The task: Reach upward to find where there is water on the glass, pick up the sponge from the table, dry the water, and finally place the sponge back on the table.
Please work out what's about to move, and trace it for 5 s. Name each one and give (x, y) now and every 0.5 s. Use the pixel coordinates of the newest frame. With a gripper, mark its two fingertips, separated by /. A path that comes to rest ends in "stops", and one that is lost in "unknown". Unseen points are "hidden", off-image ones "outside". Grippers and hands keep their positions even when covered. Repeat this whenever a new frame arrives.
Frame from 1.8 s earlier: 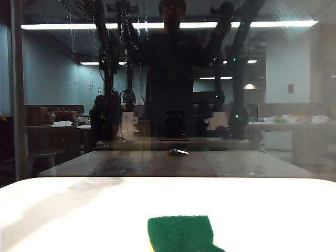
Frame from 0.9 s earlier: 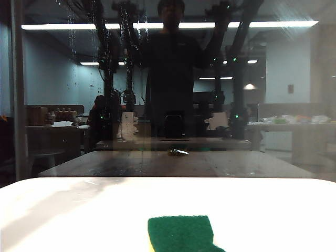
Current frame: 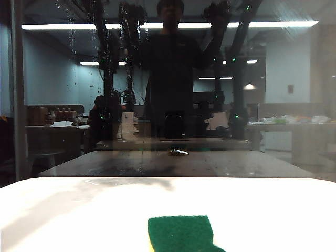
robot's left gripper: outside outside outside outside outside outside outside outside outside (110, 46)/(132, 19) (112, 53)/(135, 19)

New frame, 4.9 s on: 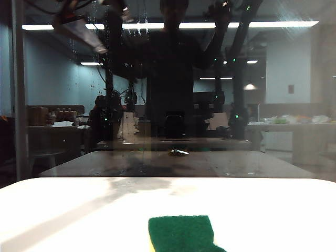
green and yellow sponge: (183, 237) (183, 237) (183, 237) (183, 237) (183, 237) (183, 237) (193, 237) (196, 237) (206, 222) (240, 144) (235, 24)
robot's left gripper: (107, 54)/(131, 22) (109, 47)/(133, 6) (82, 75)/(112, 25) (107, 147)/(149, 101) (122, 215)/(174, 172) outside/(207, 238) outside/(213, 240) outside outside (239, 153)/(242, 151) (217, 2)/(218, 0)

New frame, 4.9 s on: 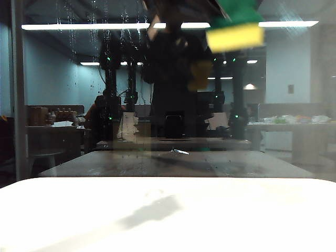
robot's left gripper: (229, 20)/(231, 18) outside outside outside outside outside outside outside outside outside outside

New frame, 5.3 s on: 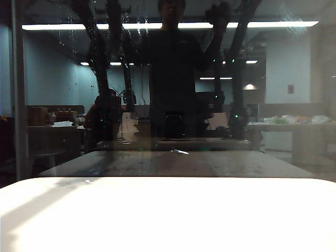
green and yellow sponge: hidden hidden (150, 0) hidden hidden hidden hidden hidden hidden hidden (12, 27)

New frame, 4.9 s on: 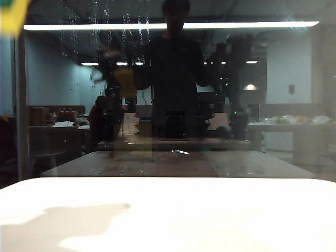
green and yellow sponge: (10, 15) (22, 87) (24, 133) (30, 234) (40, 243) (43, 244) stops
robot's left gripper: outside outside outside outside (7, 151)/(9, 149) (12, 105)/(13, 103) outside outside outside outside outside

